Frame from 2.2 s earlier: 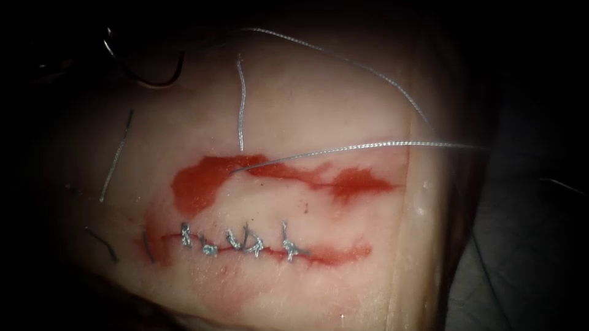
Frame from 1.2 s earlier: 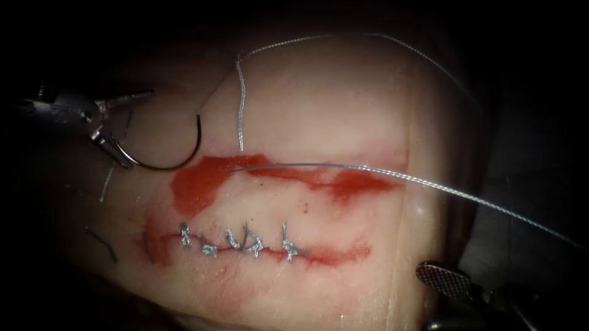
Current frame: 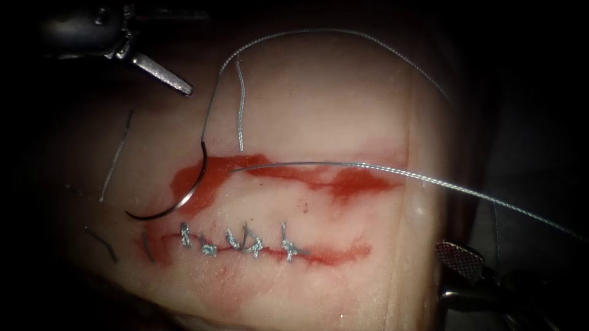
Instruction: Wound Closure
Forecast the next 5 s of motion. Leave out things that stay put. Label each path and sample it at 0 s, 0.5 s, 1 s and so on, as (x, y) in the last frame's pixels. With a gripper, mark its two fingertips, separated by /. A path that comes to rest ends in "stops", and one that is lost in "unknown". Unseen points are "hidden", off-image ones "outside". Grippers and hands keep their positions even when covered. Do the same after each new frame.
braided suture thread: (377, 138) (377, 138) (374, 133) (360, 110) (346, 87) (307, 80) (261, 83) (260, 83) (265, 83) (281, 81) (304, 79)
left gripper: (208, 16)/(191, 93) (381, 133)/(397, 146) (514, 211)/(553, 177) (491, 134)/(511, 117) (468, 57)/(470, 58) (342, 15)/(340, 21) (181, 0)/(184, 2) (179, 0)/(183, 0) (192, 9)/(195, 12) (178, 43)/(180, 49) (148, 91)/(150, 98)
right gripper: (436, 245)/(439, 294) (437, 242)/(438, 289) (436, 239)/(436, 285) (426, 239)/(425, 286) (415, 239)/(414, 287) (346, 159)/(330, 200) (233, 59)/(201, 89) (174, 85)/(146, 122) (147, 106)/(127, 149) (155, 94)/(134, 131) (192, 64)/(160, 86)

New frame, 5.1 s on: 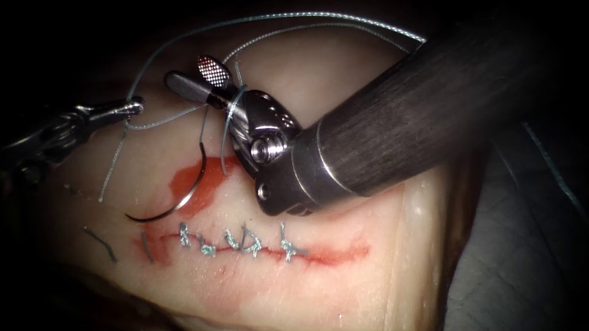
braided suture thread: (308, 78) (304, 74) (313, 78) (318, 83) (318, 89) (318, 86) (318, 90) (318, 96) (318, 101) (321, 107) (322, 109)
left gripper: (142, 100)/(144, 108) (212, 51)/(212, 57) (240, 69)/(240, 76) (209, 91)/(209, 97) (202, 102)/(202, 108) (191, 96)/(193, 102) (189, 106)/(191, 113) (185, 118)/(187, 124) (188, 127)/(190, 132) (199, 131)/(201, 138) (200, 129)/(202, 136)
right gripper: (200, 58)/(166, 77) (192, 78)/(159, 115) (168, 99)/(156, 144) (154, 122)/(155, 169) (157, 106)/(157, 149) (175, 86)/(163, 120) (198, 92)/(178, 120) (216, 99)/(191, 113) (219, 107)/(201, 110) (243, 107)/(220, 107) (251, 110)/(227, 109)

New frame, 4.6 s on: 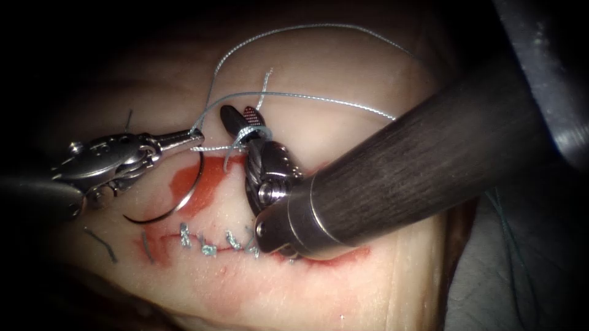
braided suture thread: (322, 109) (322, 109) (322, 109) (322, 109) (322, 101) (322, 87) (322, 72) (318, 65) (307, 67) (298, 69) (294, 69)
left gripper: (202, 132)/(203, 139) (200, 129)/(202, 135) (204, 129)/(206, 135) (208, 129)/(209, 135) (205, 106)/(207, 112) (198, 68)/(200, 75) (210, 22)/(212, 27) (234, 3)/(237, 4) outside outside outside
right gripper: (248, 107)/(224, 107) (251, 110)/(227, 109) (253, 109)/(229, 107) (259, 97)/(234, 94) (260, 97)/(241, 95) (257, 105)/(247, 105) (242, 138)/(235, 142) (227, 167)/(222, 171) (207, 190)/(203, 196) (193, 206)/(190, 214) (191, 212)/(188, 221)

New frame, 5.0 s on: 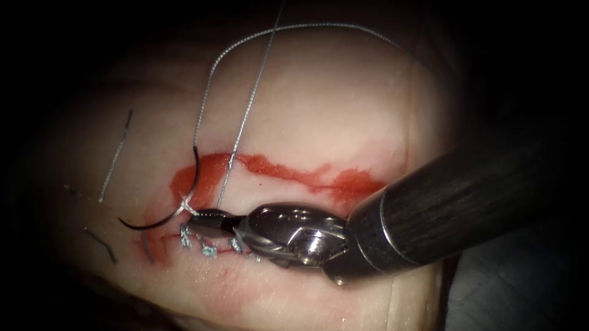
braided suture thread: (294, 69) (294, 72) (294, 72) (294, 72) (290, 78) (277, 81) (282, 80) (288, 79) (299, 83) (299, 85) (308, 106)
left gripper: outside outside outside outside outside outside (275, 6)/(278, 7) (241, 40)/(243, 47) (182, 91)/(185, 97) (175, 91)/(178, 97) (200, 107)/(202, 113)
right gripper: (191, 212)/(188, 221) (185, 216)/(181, 225) (184, 218)/(180, 227) (184, 219)/(180, 227) (191, 232)/(168, 279) (221, 177)/(194, 223) (210, 101)/(177, 141) (212, 73)/(179, 101) (207, 55)/(181, 74) (202, 70)/(182, 98) (191, 85)/(182, 120)

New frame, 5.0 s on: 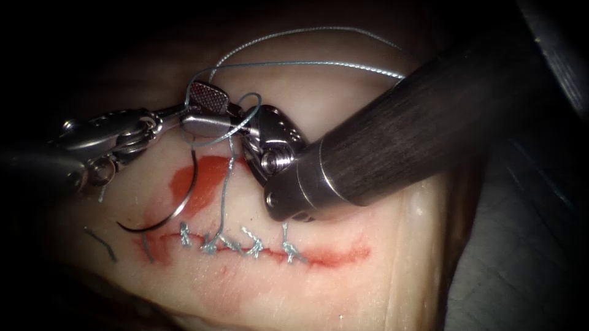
braided suture thread: (308, 106) (311, 103) (314, 100) (317, 93) (318, 93) (318, 95) (318, 96) (318, 96) (314, 97) (311, 97) (309, 97)
left gripper: (200, 107)/(202, 113) (203, 107)/(205, 114) (207, 108)/(209, 114) (213, 110)/(215, 116) (223, 110)/(224, 117) (228, 110)/(229, 116) (228, 109)/(229, 116) (227, 109)/(228, 115) (218, 115)/(220, 121) (203, 140)/(205, 147) (184, 177)/(186, 184)
right gripper: (191, 85)/(182, 120) (180, 98)/(181, 140) (171, 115)/(184, 161) (172, 145)/(202, 191) (193, 177)/(238, 215) (197, 191)/(244, 222) (201, 191)/(247, 217) (212, 211)/(230, 220) (213, 200)/(221, 204) (221, 170)/(226, 176) (236, 135)/(239, 144)

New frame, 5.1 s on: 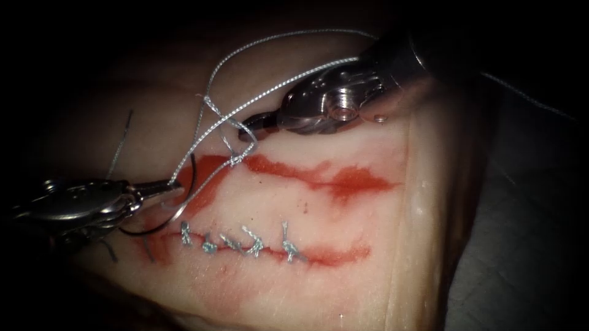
braided suture thread: (308, 97) (291, 109) (275, 125) (271, 129) (270, 127) (280, 111) (278, 116) (274, 124) stops
left gripper: (180, 184)/(182, 191) (142, 268)/(143, 275) (99, 311)/(101, 318) (68, 313)/(70, 320) (67, 314)/(70, 322) outside outside (104, 189)/(97, 277) (124, 220)/(103, 301) (156, 240)/(133, 318) (165, 244)/(140, 321)
right gripper: (239, 128)/(241, 137) (247, 118)/(249, 126) (251, 113)/(253, 121) (250, 106)/(251, 114) (257, 96)/(256, 103) (276, 93)/(275, 101) (270, 95)/(269, 102) (258, 89)/(257, 96) (255, 84)/(254, 91) stops

